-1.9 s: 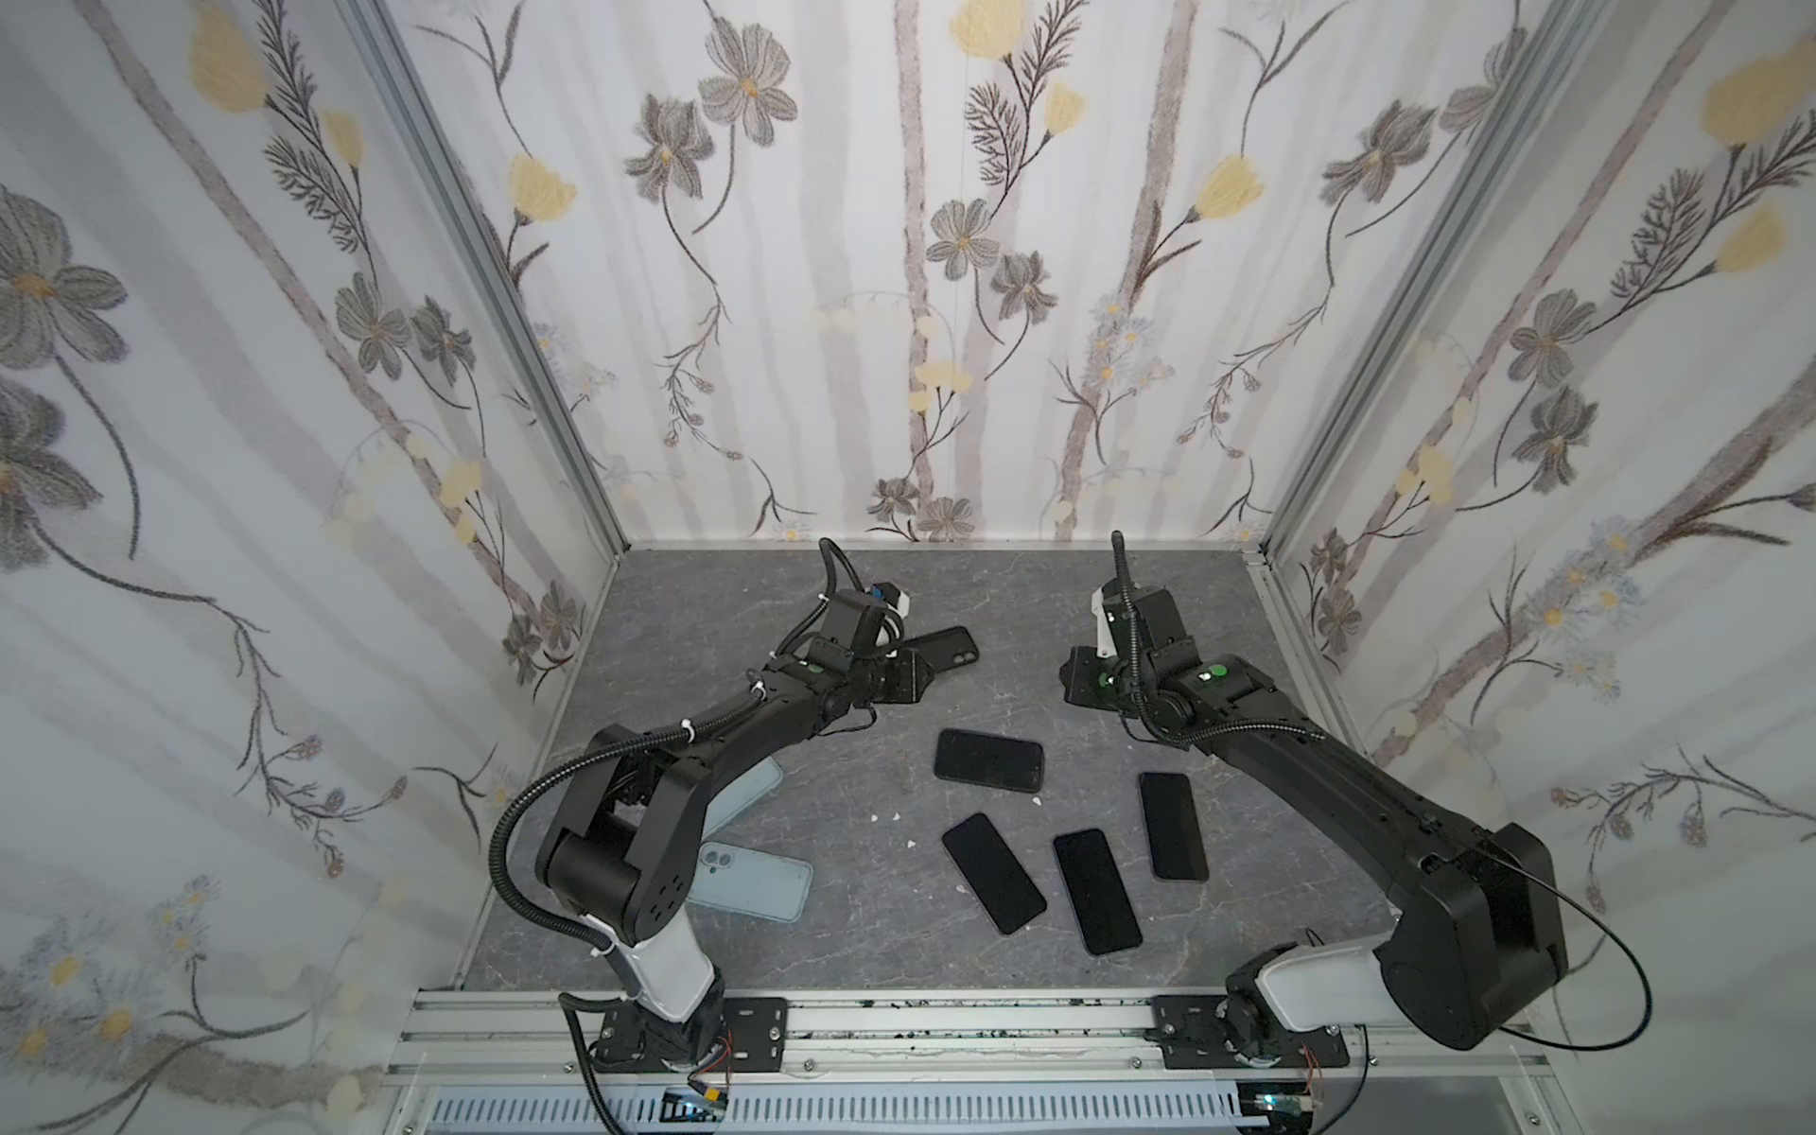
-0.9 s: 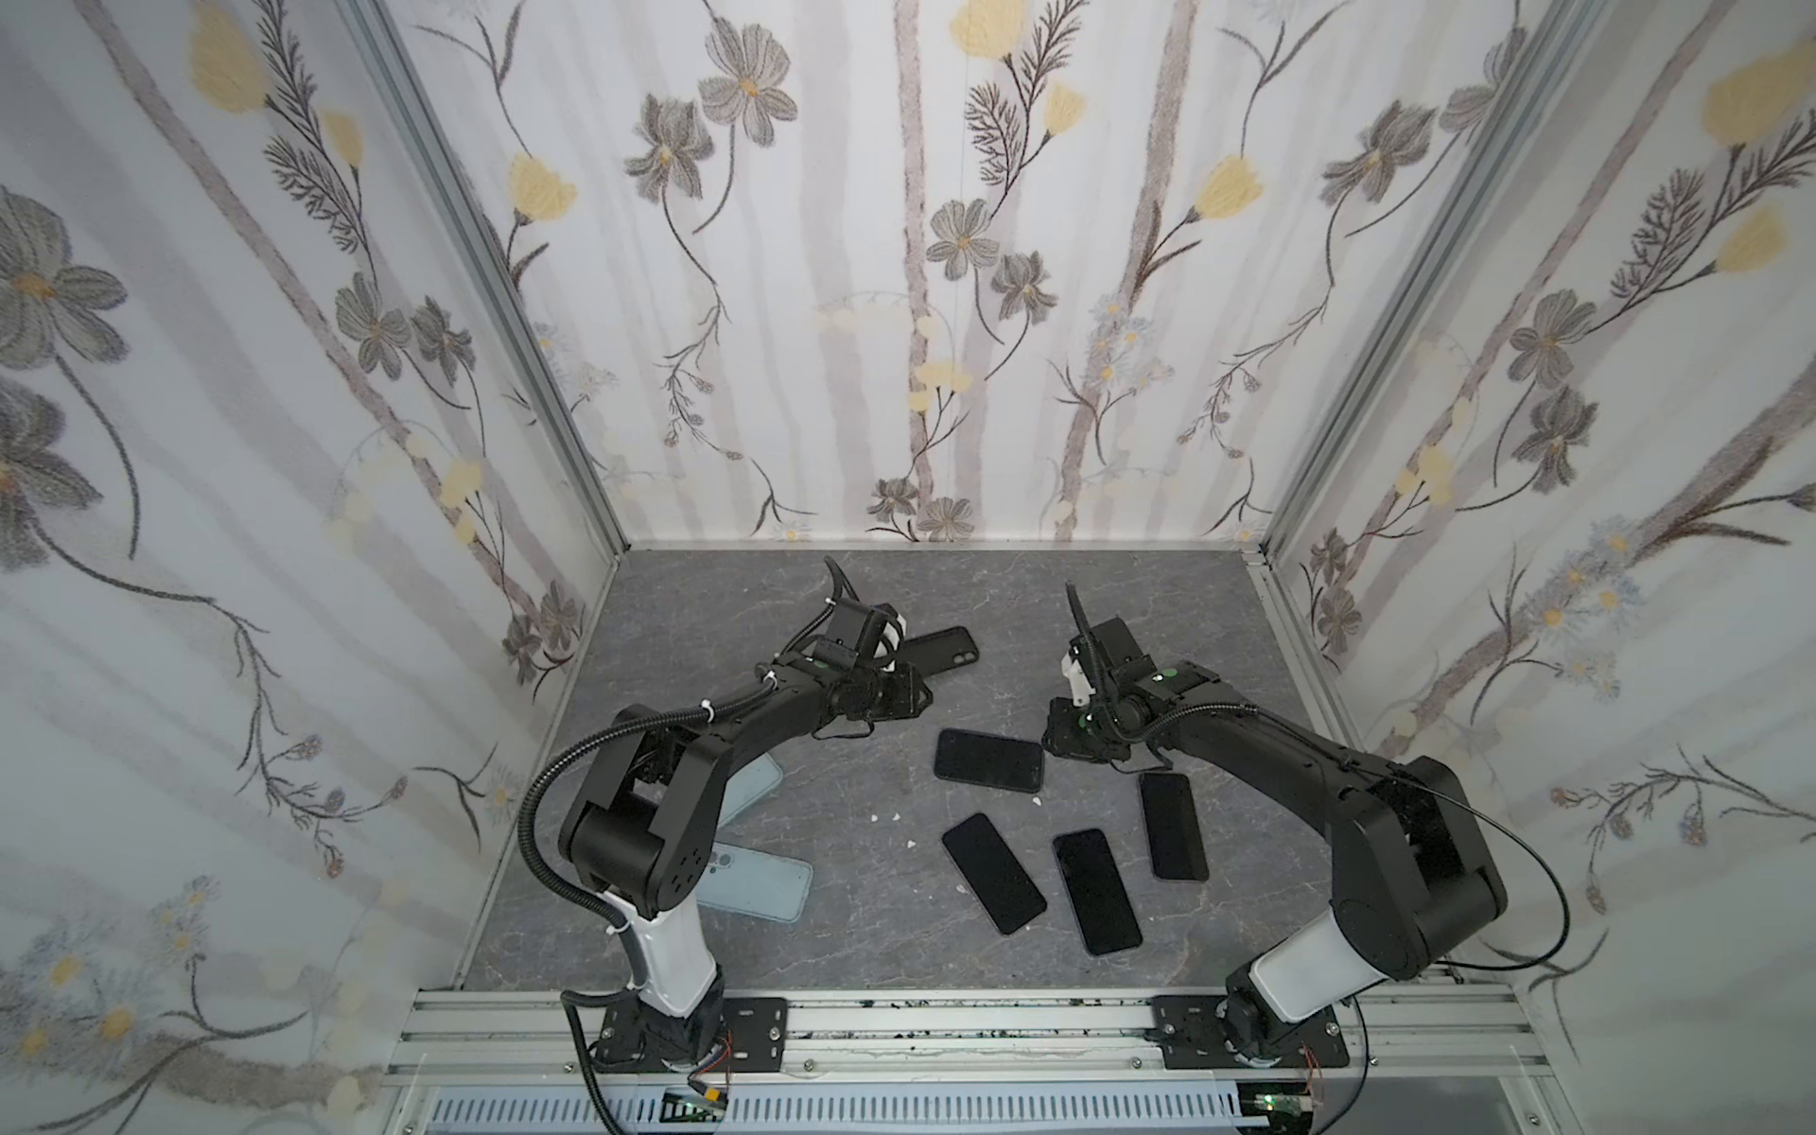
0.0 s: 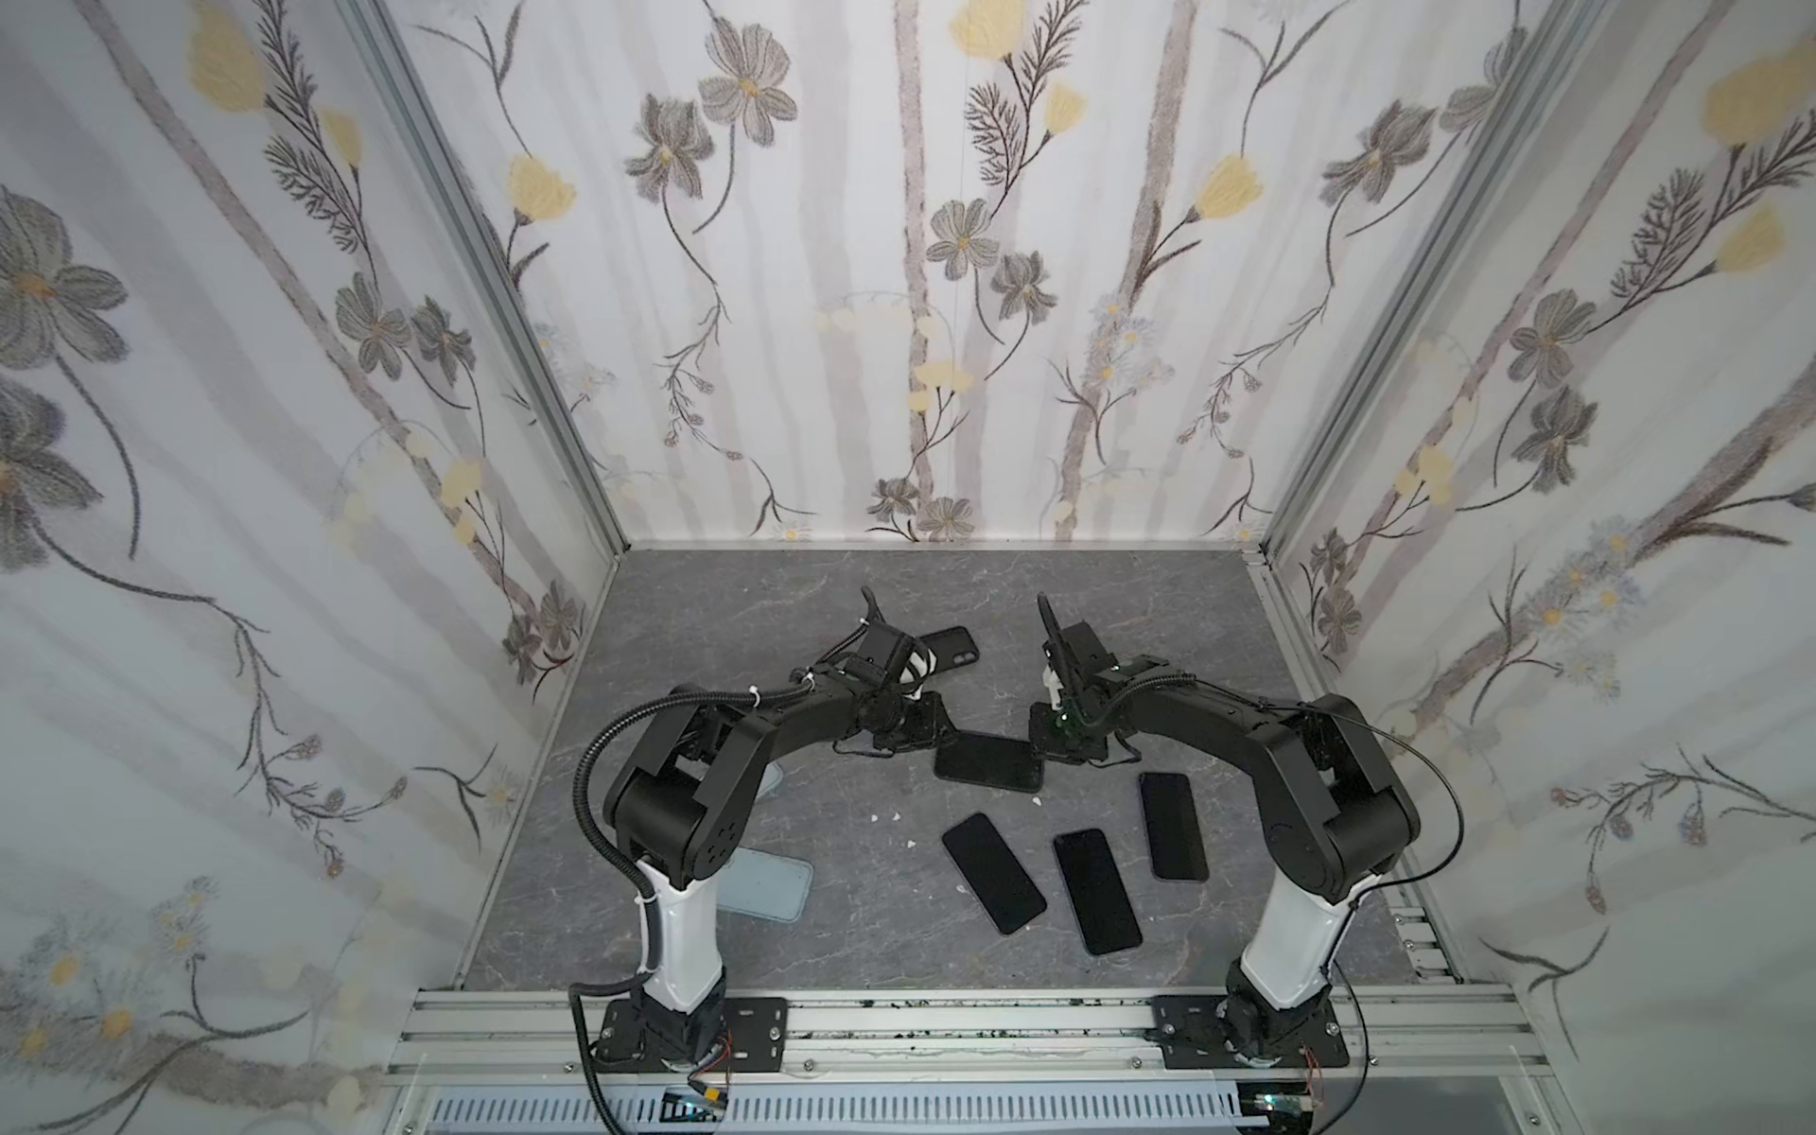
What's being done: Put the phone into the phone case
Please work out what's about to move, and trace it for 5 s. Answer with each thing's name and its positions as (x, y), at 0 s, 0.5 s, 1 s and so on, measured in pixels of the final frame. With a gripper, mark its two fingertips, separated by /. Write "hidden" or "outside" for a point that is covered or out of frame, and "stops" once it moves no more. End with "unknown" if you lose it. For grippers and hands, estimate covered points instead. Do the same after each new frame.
left gripper: (948, 724)/(939, 746) (950, 726)/(940, 747) (953, 729)/(942, 749) (952, 726)/(942, 746) (938, 690)/(929, 715) (918, 647)/(907, 683) (905, 623)/(889, 668) stops
right gripper: (1033, 729)/(1033, 755) (1029, 730)/(1029, 756) (1023, 733)/(1023, 758) (1012, 732)/(1013, 756) (1007, 677)/(1013, 709) (993, 653)/(1015, 690) (978, 697)/(1015, 730) (985, 738)/(1018, 764) (990, 744)/(1007, 775) (990, 746)/(990, 786) (1006, 733)/(1000, 771)

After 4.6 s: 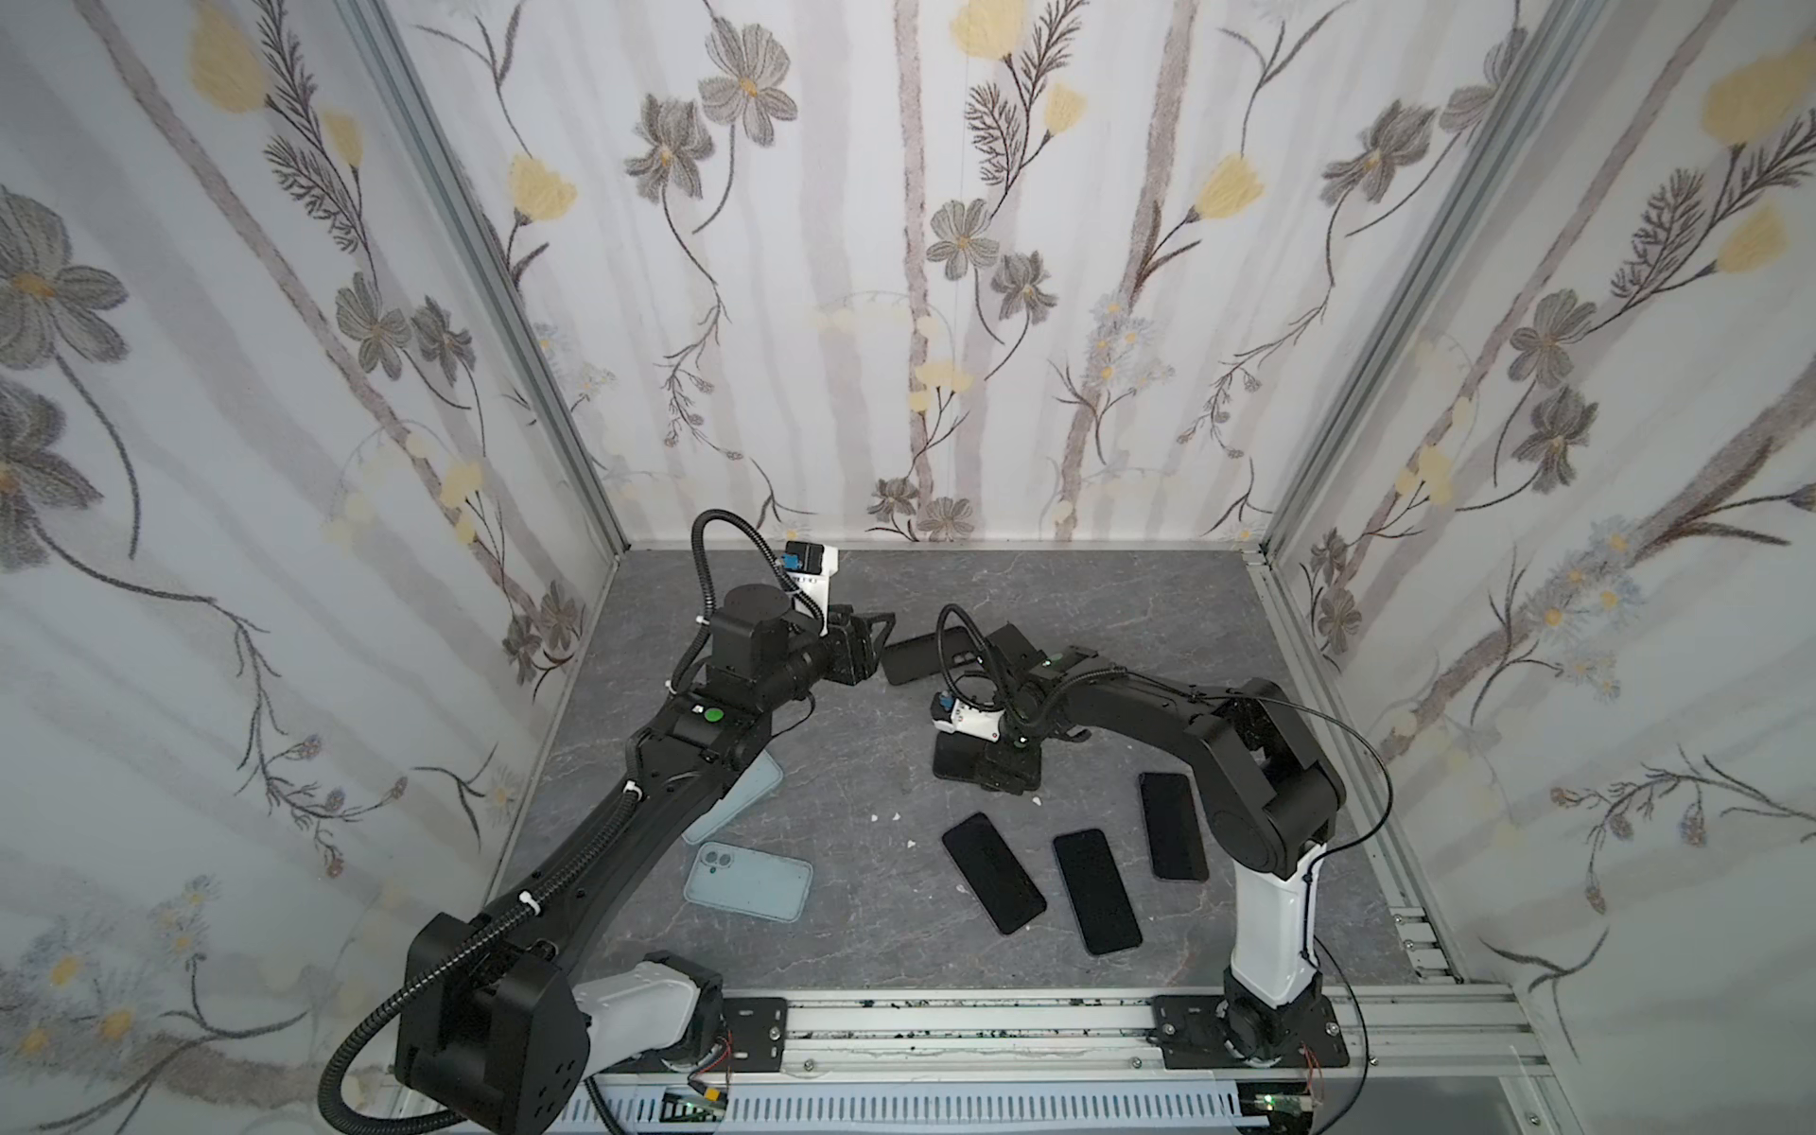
black phone in case: (987, 760) (1004, 744) (1056, 699) (1133, 659) (1167, 648) stops
left gripper: (894, 613)/(880, 661) (894, 613)/(880, 661) (894, 615)/(880, 661) (894, 616)/(880, 661) (892, 616)/(880, 661) (891, 616)/(880, 661) (927, 638)/(910, 683) (1000, 702)/(973, 739) (1040, 743)/(1008, 775) (1043, 755)/(1014, 784) (1041, 763)/(1016, 789)
right gripper: (990, 746)/(990, 786) (1010, 730)/(1002, 768) (1066, 684)/(1046, 716) (1146, 651)/(1113, 668) (1184, 647)/(1144, 655) (1186, 627)/(1146, 633) (1159, 621)/(1140, 651) (1144, 670)/(1135, 710) (1149, 729)/(1137, 766) (1148, 765)/(1132, 803) (1144, 787)/(1124, 826)

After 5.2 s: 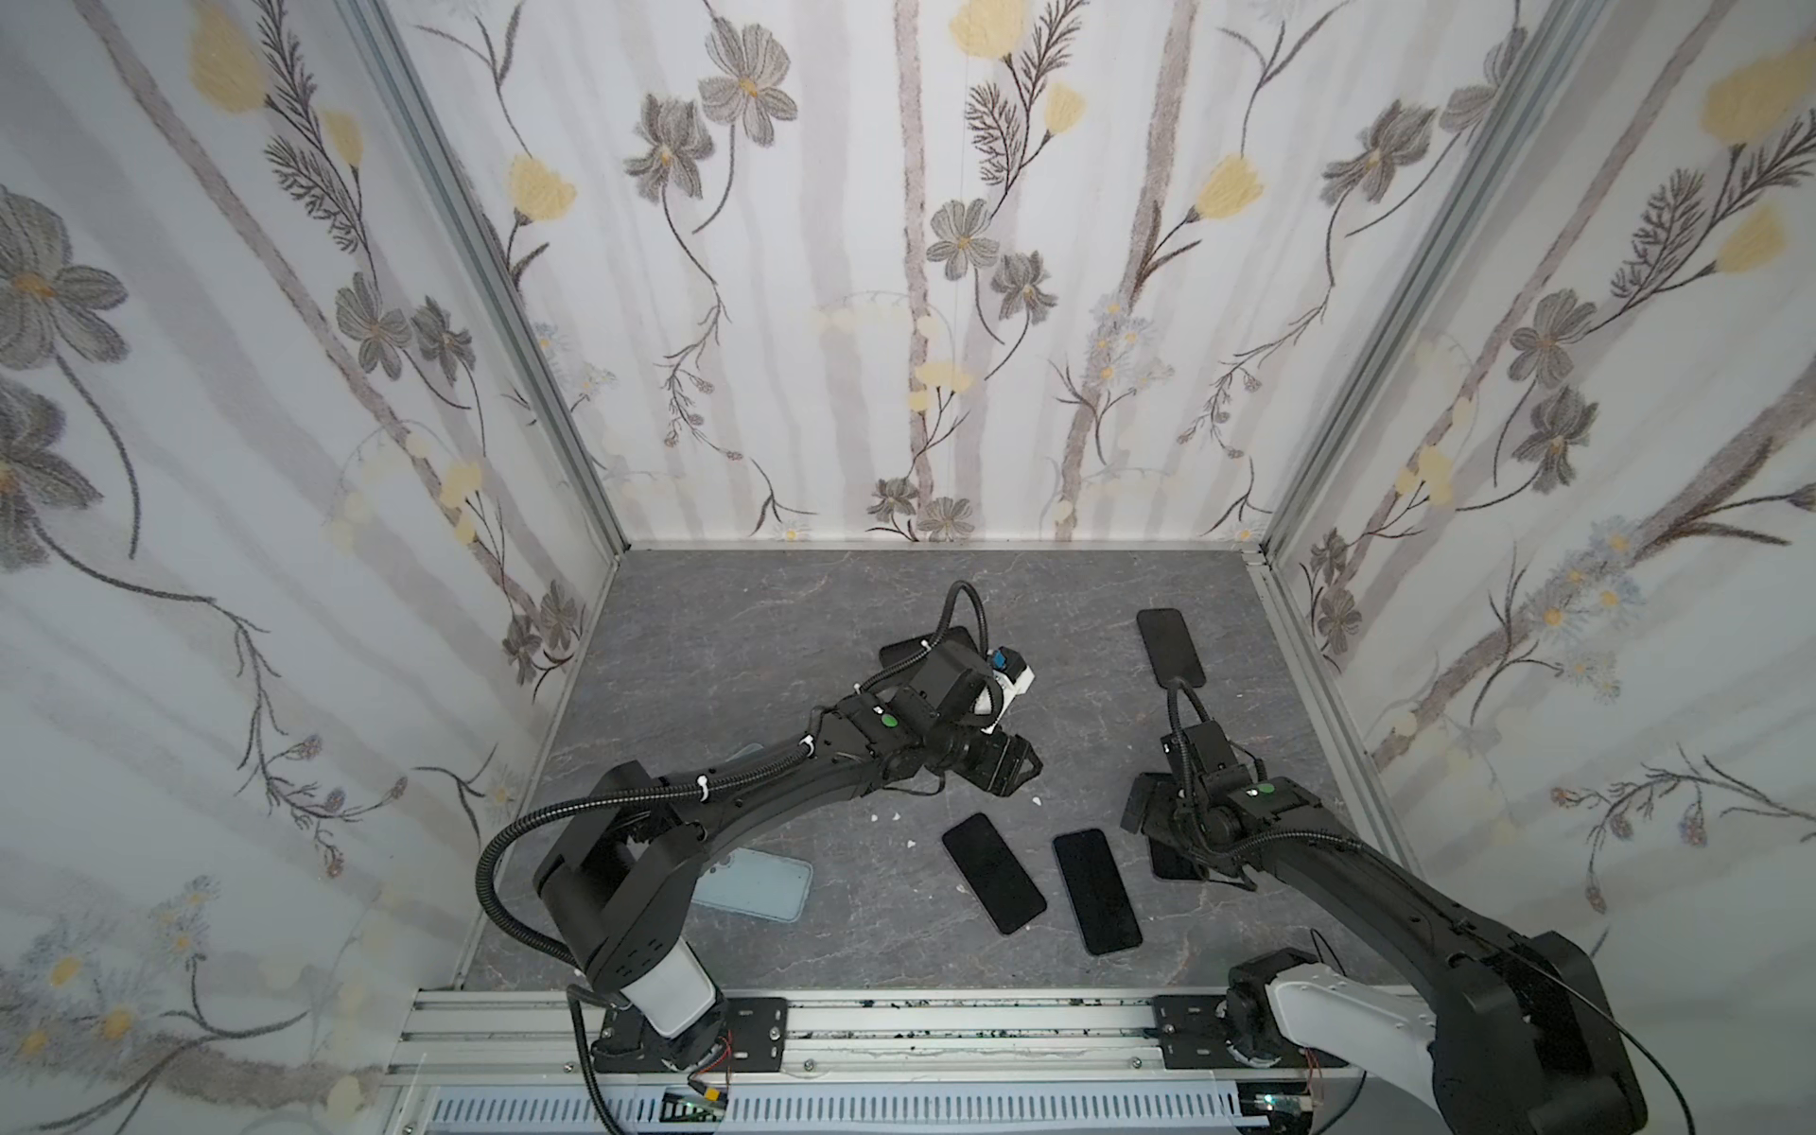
black smartphone: (1172, 826) (1172, 826) (1172, 823) (1160, 816) (1146, 812) (1144, 812) (1141, 821) (1147, 809) (1152, 797) (1143, 774) (1132, 749)
left gripper: (1041, 763)/(1016, 789) (1041, 763)/(1016, 789) (1041, 760)/(1016, 786) (1041, 760)/(1016, 786) (1041, 760)/(1016, 786) (1041, 760)/(1016, 786) (1039, 758)/(1014, 784) (1032, 749)/(1006, 776) (1015, 702)/(992, 733) (1031, 668)/(1008, 695) (1054, 641)/(1031, 662)
right gripper: (1144, 789)/(1124, 826) (1149, 794)/(1126, 829) (1155, 803)/(1132, 834) (1143, 798)/(1120, 829) (1134, 797)/(1111, 829) (1130, 797)/(1107, 829) (1134, 806)/(1111, 835) (1140, 800)/(1119, 826) (1144, 791)/(1124, 816) (1134, 777)/(1119, 802) (1123, 763)/(1113, 786)

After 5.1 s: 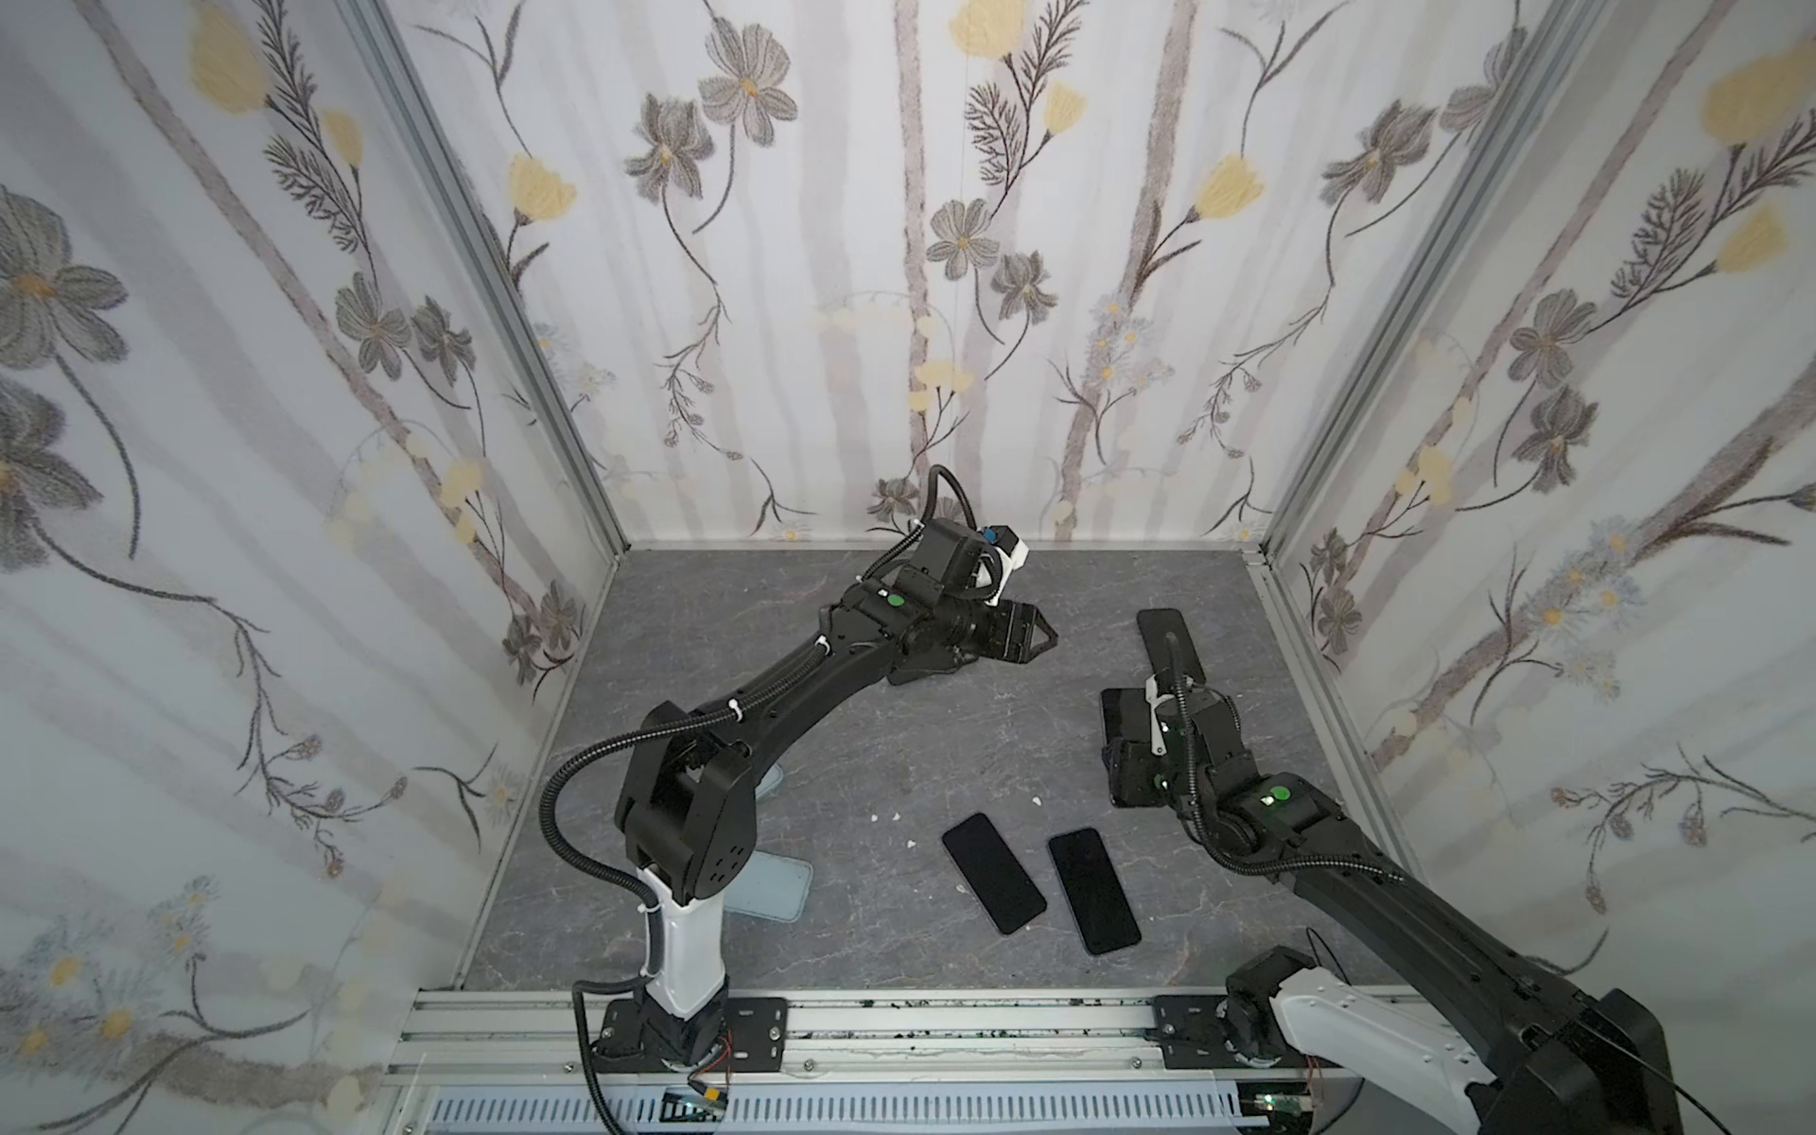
black smartphone: (1129, 743) (1087, 732) (1061, 726) (1033, 645) (990, 505) (994, 506) (999, 519) (1034, 527) (1088, 529) (1122, 550) (1138, 577)
left gripper: (1058, 636)/(1036, 655) (1078, 667)/(1064, 687) (1058, 681)/(1044, 698) (1013, 600)/(1004, 618) (950, 477)/(939, 497) (945, 475)/(936, 492) (950, 490)/(940, 507) (944, 521)/(934, 543) (928, 562)/(919, 593) (933, 615)/(922, 648) (949, 668)/(935, 699)
right gripper: (1121, 760)/(1112, 783) (1075, 746)/(1073, 769) (1047, 746)/(1050, 772) (1073, 666)/(1068, 697) (1118, 528)/(1093, 553) (1055, 527)/(1043, 546) (1041, 542)/(1033, 553) (1069, 551)/(1060, 562) (1114, 557)/(1106, 568) (1143, 576)/(1135, 587) (1158, 600)/(1150, 612)

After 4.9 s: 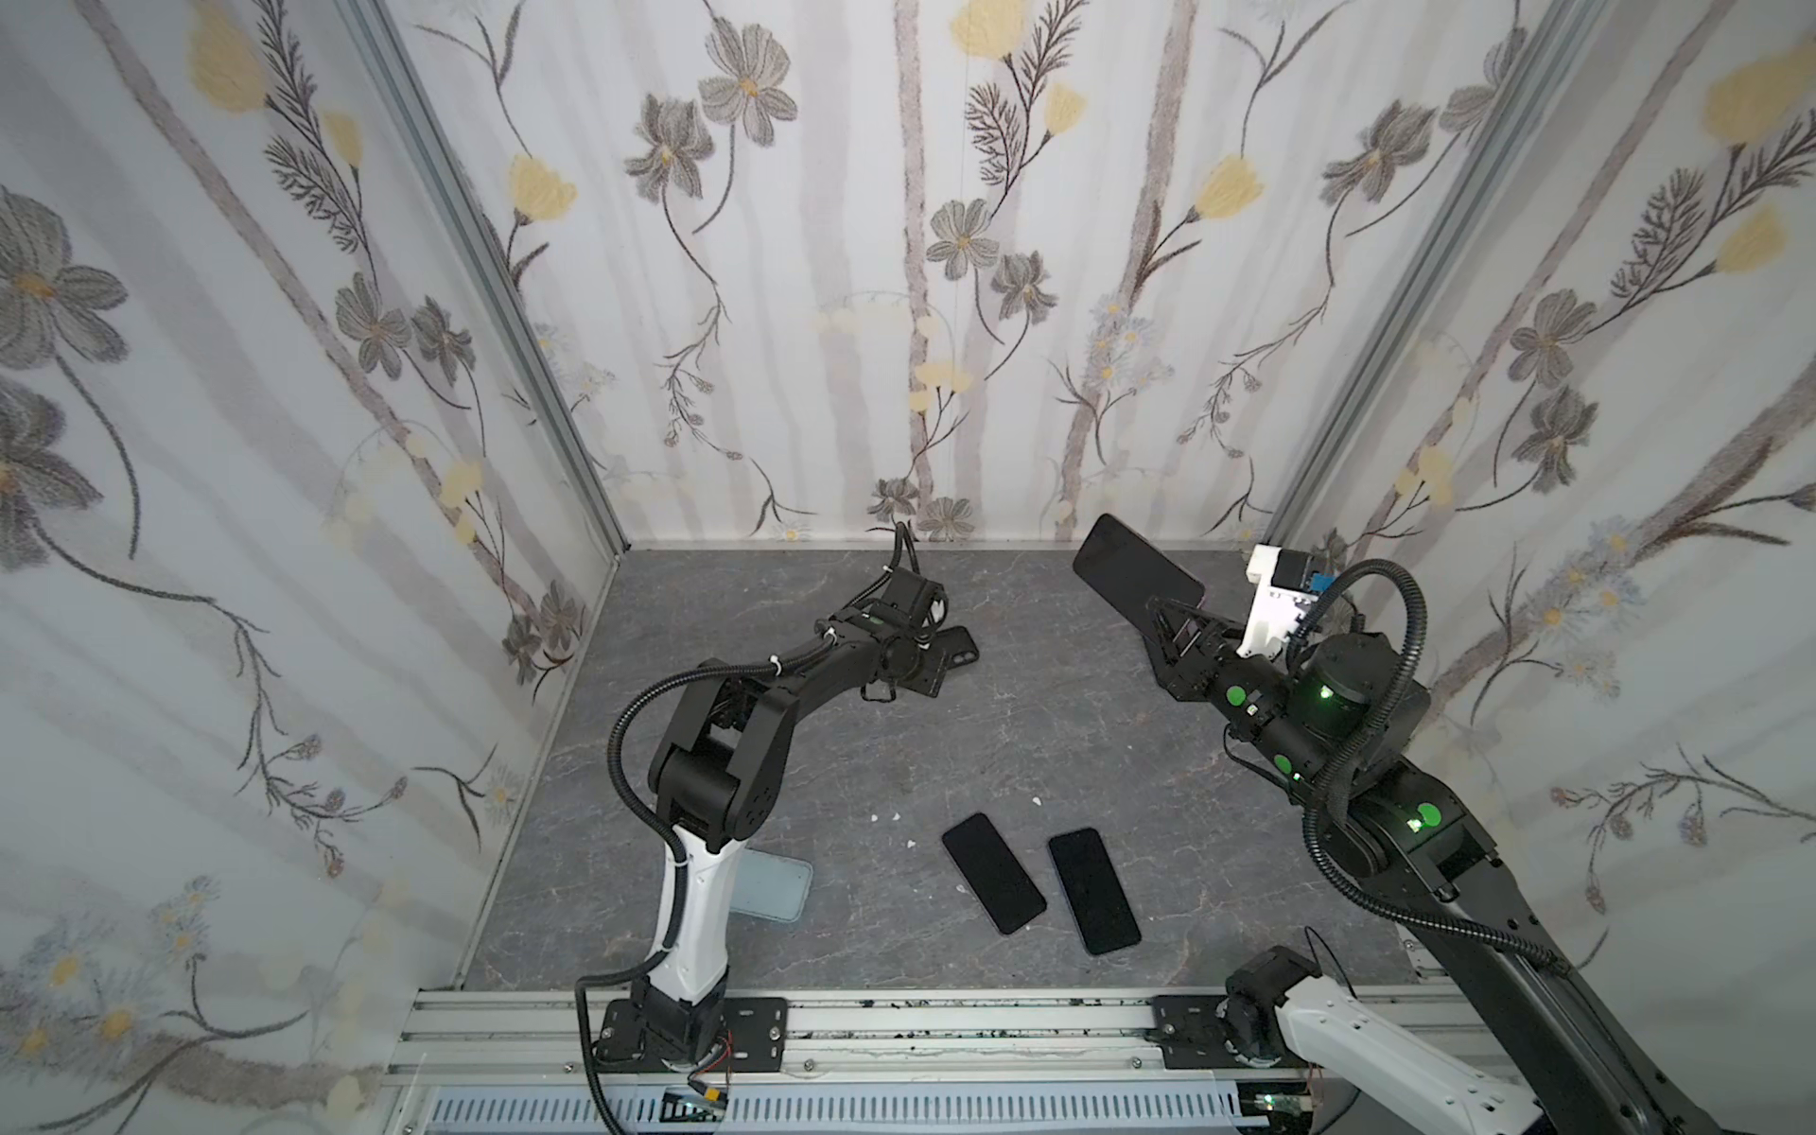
black smartphone: (1138, 576) (1139, 583) (1141, 590) (1141, 590) (1144, 590) (1134, 595) (1133, 596) (1135, 596) (1138, 596) (1132, 600) (1113, 608)
black phone case: (928, 655) (929, 677) (931, 698) (962, 726) (965, 726) (955, 743) (953, 754) (953, 763) (953, 763) (953, 751) (947, 712)
left gripper: (948, 664)/(934, 695) (952, 685)/(939, 715) (956, 707)/(945, 735) (1002, 692)/(987, 707) (965, 687)/(950, 707) (943, 753)/(932, 773) (954, 745)/(940, 763) (972, 720)/(955, 734) (968, 709)/(950, 724) (956, 705)/(943, 724) (915, 705)/(906, 729)

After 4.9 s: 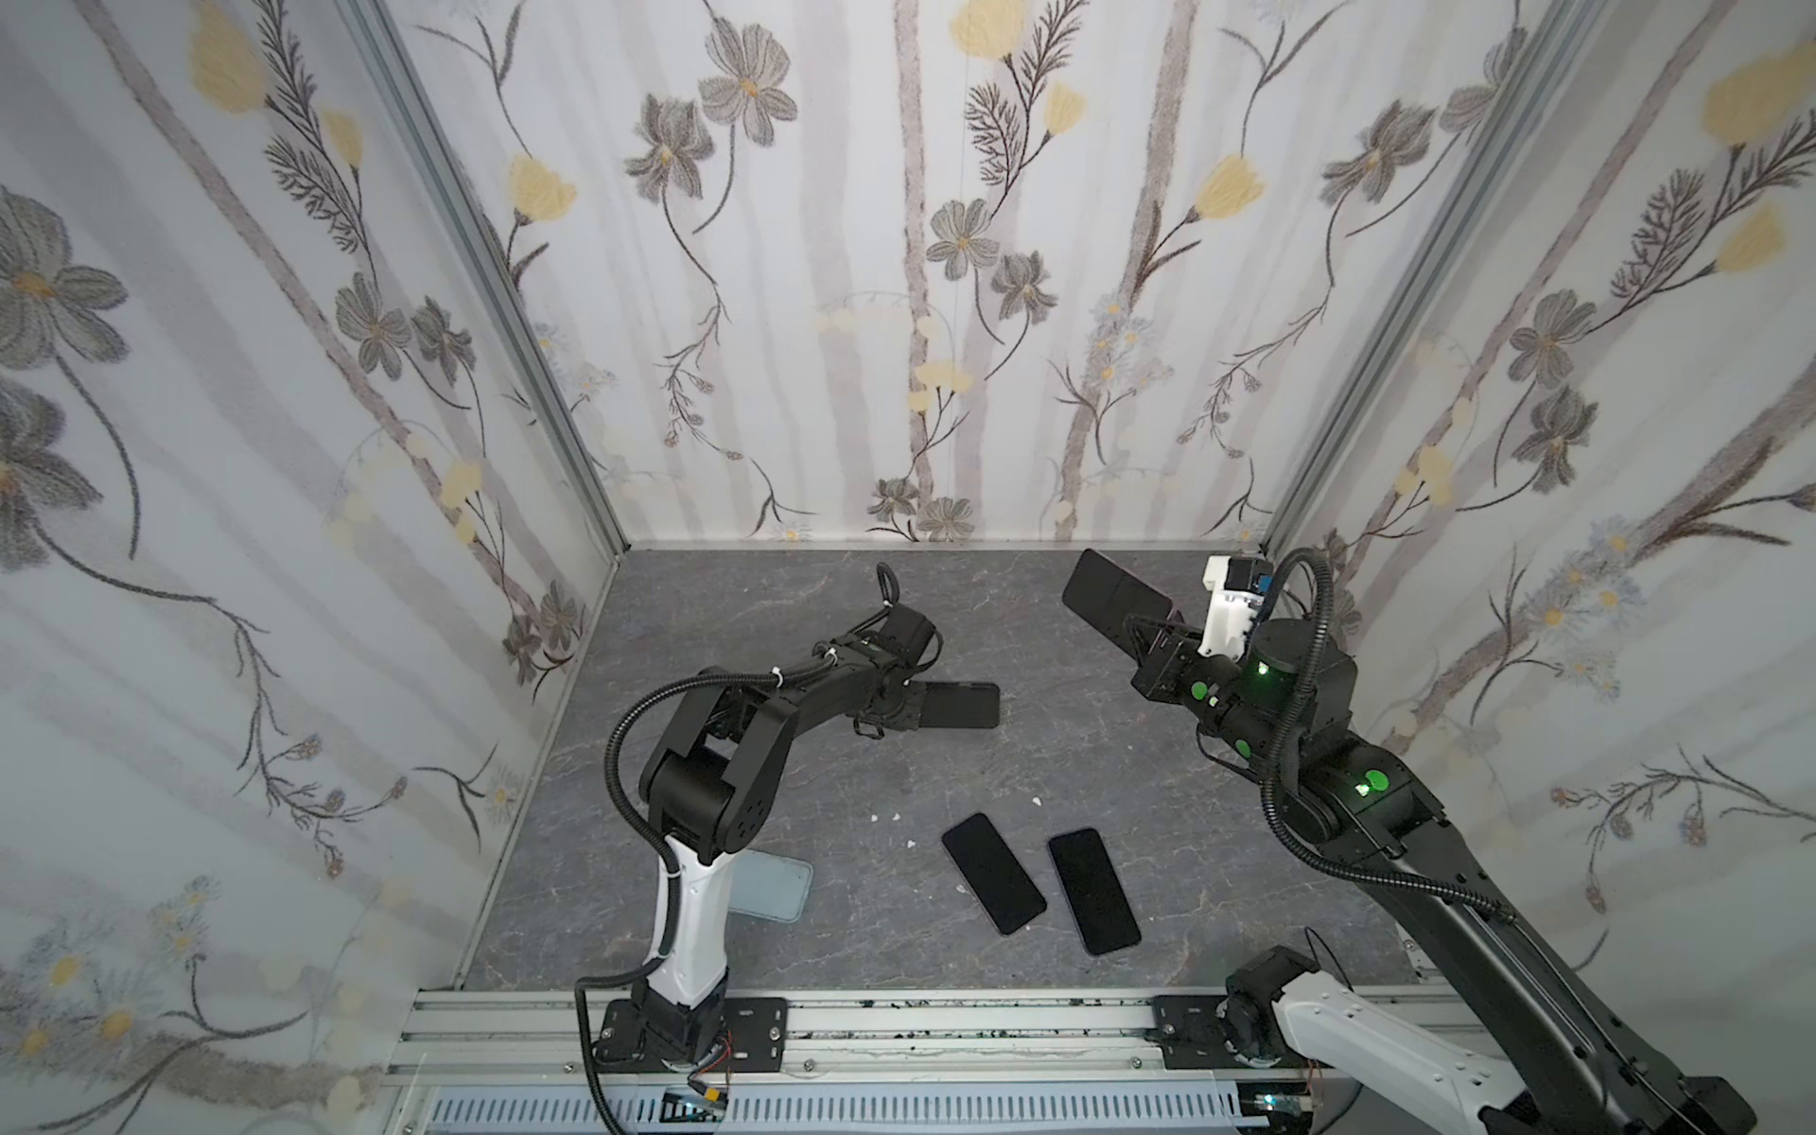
black smartphone: (1121, 607) (1081, 610) (1013, 690) (991, 724) (977, 739) (970, 741) (970, 743) stops
black phone case: (950, 704) (934, 743) (934, 743) (956, 750) (963, 755) (962, 758) (962, 758) (962, 758) (962, 766) stops
left gripper: (919, 701)/(911, 724) (897, 724)/(885, 749) (897, 724)/(885, 749) (913, 734)/(908, 761) stops
right gripper: (1141, 624)/(1132, 636) (1109, 624)/(1101, 636) (1036, 690)/(1030, 704) (1019, 714)/(1016, 728) (1008, 725)/(1005, 739) (1002, 727)/(999, 741) (1004, 732)/(1002, 746) (1007, 737)/(1007, 754) (1013, 746)/(1013, 765) stops

